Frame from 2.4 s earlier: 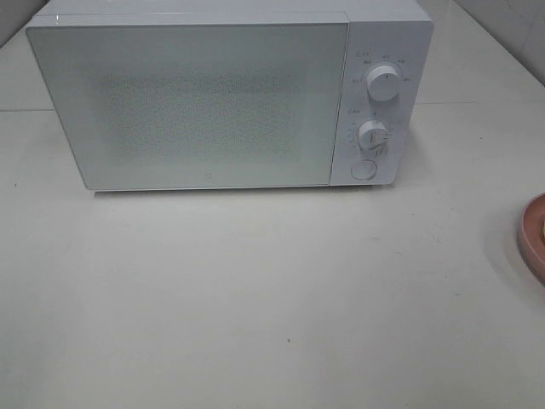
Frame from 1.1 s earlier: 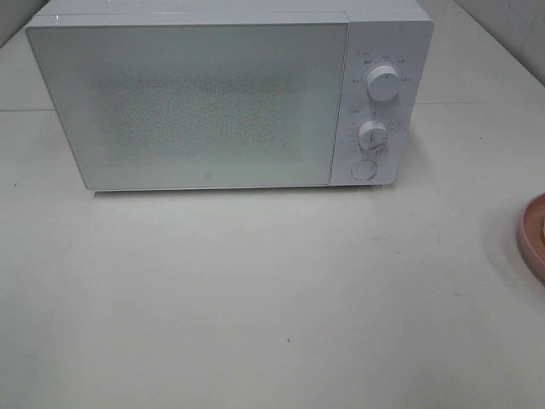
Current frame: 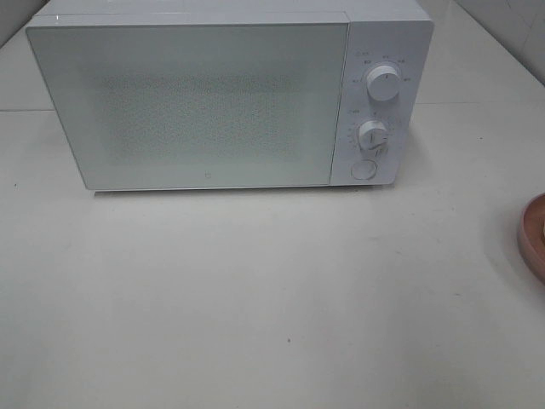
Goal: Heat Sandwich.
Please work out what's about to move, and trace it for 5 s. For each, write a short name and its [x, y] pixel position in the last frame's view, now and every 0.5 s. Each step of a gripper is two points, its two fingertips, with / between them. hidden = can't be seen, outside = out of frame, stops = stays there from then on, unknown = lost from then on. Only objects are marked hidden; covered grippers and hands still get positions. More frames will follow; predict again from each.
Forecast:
black robot gripper: outside [518, 98]/[523, 84] [503, 121]/[509, 106] [458, 152]/[465, 138] [409, 181]/[416, 170] [393, 192]/[401, 181] [403, 184]/[411, 169] [416, 197]/[419, 183] [420, 205]/[420, 192] [402, 206]/[402, 194] [380, 191]/[380, 180]

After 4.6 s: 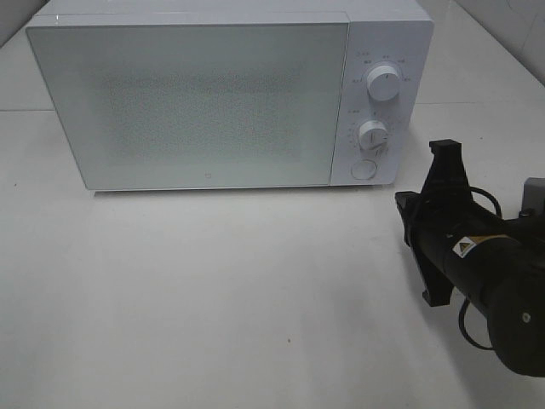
microwave door: [194, 106] [194, 106] [194, 106] [194, 106] [194, 106] [182, 121] [153, 159] [127, 191] [115, 201] stops
black robot gripper: [399, 206]/[399, 194] [376, 187]/[376, 176] [363, 175]/[363, 166] [360, 174]/[360, 166] [362, 173]/[362, 165] [360, 173]/[360, 165] [360, 173]/[360, 165] [360, 173]/[360, 165] [362, 174]/[362, 165] [364, 192]/[365, 181] [358, 211]/[366, 204]

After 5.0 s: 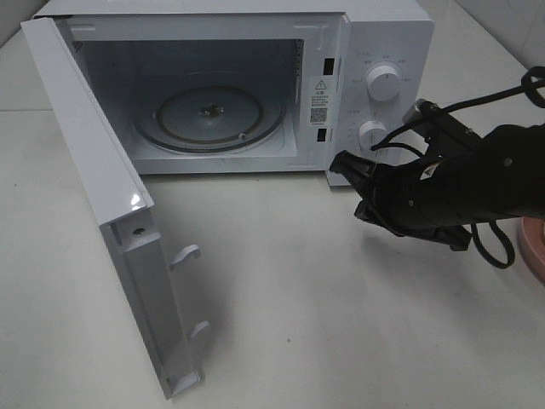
black robot gripper: [358, 211]/[366, 204] [370, 248]/[400, 251] [419, 254]/[447, 249] [468, 260]/[494, 248] [518, 266]/[542, 247] [524, 253]/[543, 237] [503, 268]/[538, 247] [495, 281]/[535, 252] [503, 282]/[536, 254] [533, 275]/[542, 260] [539, 273]/[543, 261]

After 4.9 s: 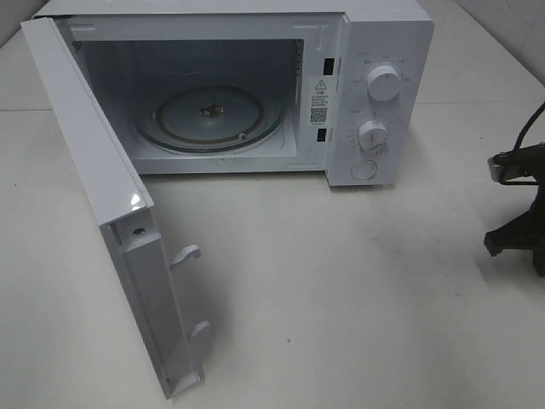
pink plate with sandwich: hidden hidden hidden hidden [543, 227] [527, 234] [492, 248] [456, 257] [421, 251] [378, 230] [365, 212]
black robot gripper: [538, 274]/[543, 262] [540, 268]/[543, 257] [541, 264]/[543, 253] [536, 264]/[542, 253] [520, 265]/[530, 254] [498, 275]/[509, 263] [470, 299]/[479, 282] [448, 316]/[456, 292] [435, 309]/[442, 281] [408, 285]/[412, 253] [400, 259]/[403, 228]

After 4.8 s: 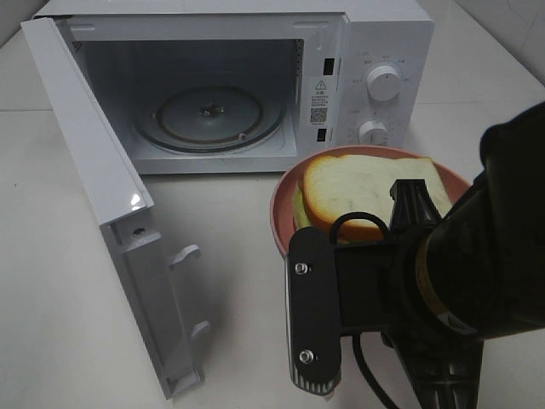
pink plate with sandwich: [374, 222] [351, 198] [335, 188] [331, 196] [318, 191] [285, 178] [249, 167] [227, 155] [213, 142] [211, 129] [214, 116]
black robot gripper: [405, 273]/[410, 242] [392, 239]/[394, 208] [388, 221]/[388, 191] [395, 225]/[394, 197] [383, 218]/[381, 190] [345, 203]/[344, 175] [298, 187]/[298, 161] [266, 172]/[266, 147] [244, 157]/[244, 134] [236, 148]/[236, 127] [231, 141]/[232, 122]

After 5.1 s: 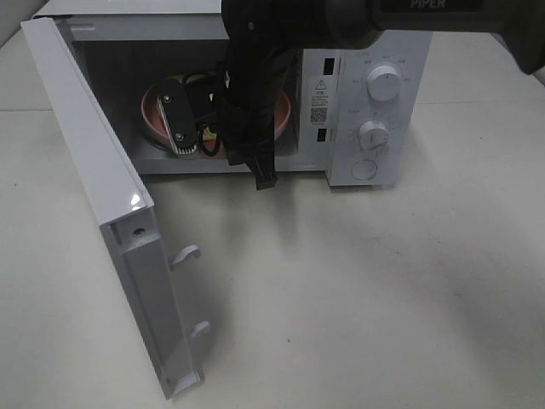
black robot gripper: [232, 139]/[232, 120] [233, 138]/[233, 120] [233, 139]/[234, 121] [232, 146]/[232, 116] [235, 146]/[235, 102] [251, 156]/[254, 98] [275, 176]/[283, 104] [299, 197]/[312, 109] [324, 217]/[344, 120] [353, 225]/[397, 141] [427, 236]/[491, 159]

